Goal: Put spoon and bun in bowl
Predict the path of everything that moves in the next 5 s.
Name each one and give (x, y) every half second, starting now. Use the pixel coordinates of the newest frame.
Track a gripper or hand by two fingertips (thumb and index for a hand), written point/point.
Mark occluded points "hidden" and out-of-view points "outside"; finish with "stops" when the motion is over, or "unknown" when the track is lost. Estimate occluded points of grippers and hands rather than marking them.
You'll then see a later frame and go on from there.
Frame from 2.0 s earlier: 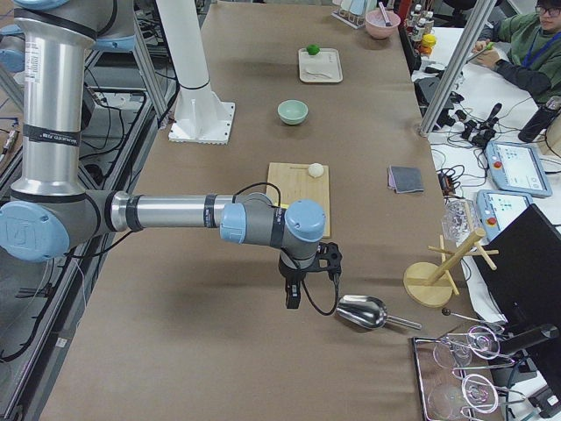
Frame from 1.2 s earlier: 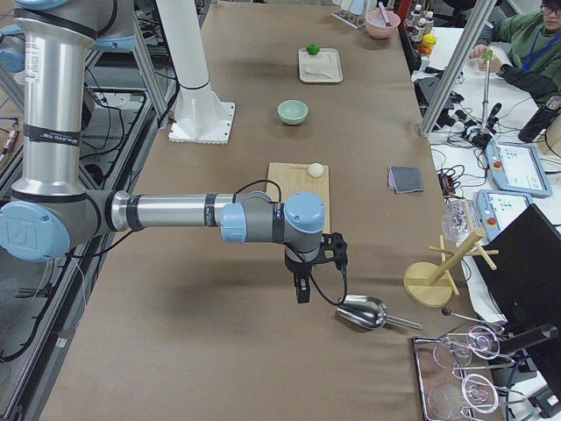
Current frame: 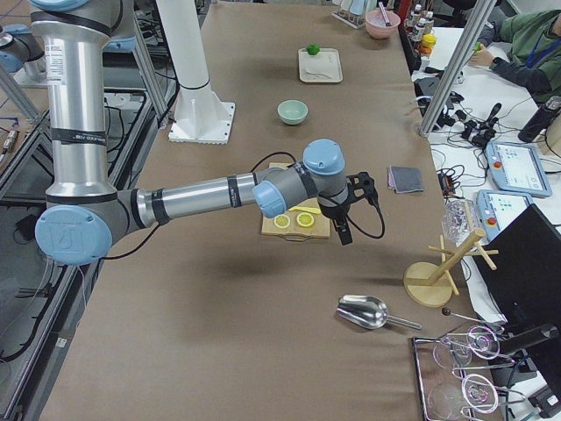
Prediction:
human hand on the right: (479, 52)/(471, 58) (479, 54)/(471, 60) (479, 55)/(471, 61) (478, 56)/(470, 61) (478, 56)/(470, 61) (478, 56)/(470, 60) (478, 56)/(470, 60) (479, 56)/(470, 61) (482, 59)/(472, 65) (484, 61)/(473, 68) (483, 62)/(473, 70)
robot's left gripper: outside (336, 13)/(330, 19) (336, 29)/(330, 35) (331, 50)/(326, 57) (323, 65)/(318, 72) (321, 69)/(316, 76) (320, 73)/(318, 76) (320, 73)/(320, 73) (318, 76)/(318, 76) (300, 102)/(300, 103) (297, 107)/(297, 107)
robot's right gripper: (335, 217)/(345, 243) (331, 182)/(336, 206) (324, 164)/(325, 184) (321, 159)/(321, 178) stops

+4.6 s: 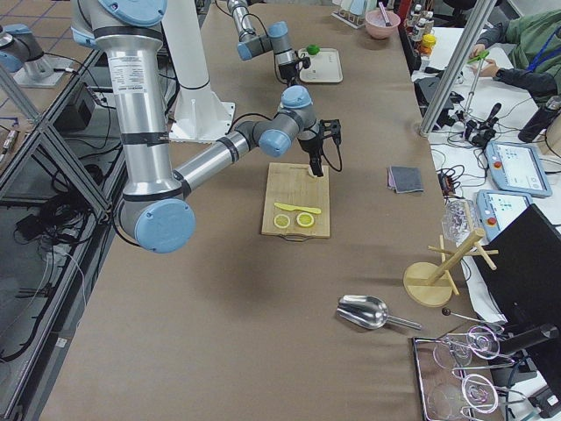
white bun: (316, 170) (316, 170) (316, 170) (316, 170) (316, 170) (316, 170) (316, 170) (316, 166) (316, 162) (315, 158) (308, 142)
robot's left gripper: (298, 106)/(298, 106) (297, 107)/(297, 107) (301, 105)/(299, 108) (323, 77)/(318, 83) (339, 39)/(332, 46) (339, 27)/(331, 35) stops
robot's right gripper: (320, 156)/(321, 175) (320, 156)/(321, 175) (320, 155)/(321, 175) (319, 150)/(318, 169) (313, 147)/(312, 164) (315, 151)/(315, 165) (320, 160)/(321, 173) (319, 162)/(320, 173) (315, 166)/(316, 174) (317, 157)/(317, 159) (309, 119)/(308, 122)

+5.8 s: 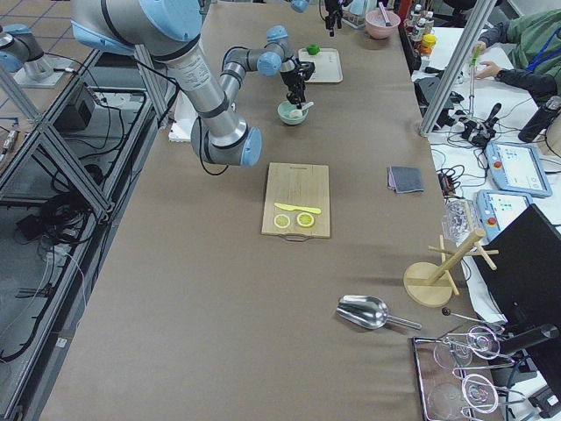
human hand on the right: (481, 62)/(473, 73) (480, 64)/(473, 74) (480, 64)/(473, 74) (481, 65)/(473, 74) (486, 56)/(479, 64) (489, 49)/(482, 56) (492, 42)/(484, 50) (495, 35)/(486, 43) stops
robot's left gripper: (339, 28)/(332, 36) (338, 28)/(331, 36) (335, 16)/(330, 23) outside/(320, 4) outside stops
robot's right gripper: (303, 103)/(300, 109) (309, 94)/(304, 106) (339, 118)/(341, 131) (357, 169)/(365, 188) (326, 233)/(333, 258) (305, 258)/(310, 287) (301, 258)/(306, 288) stops

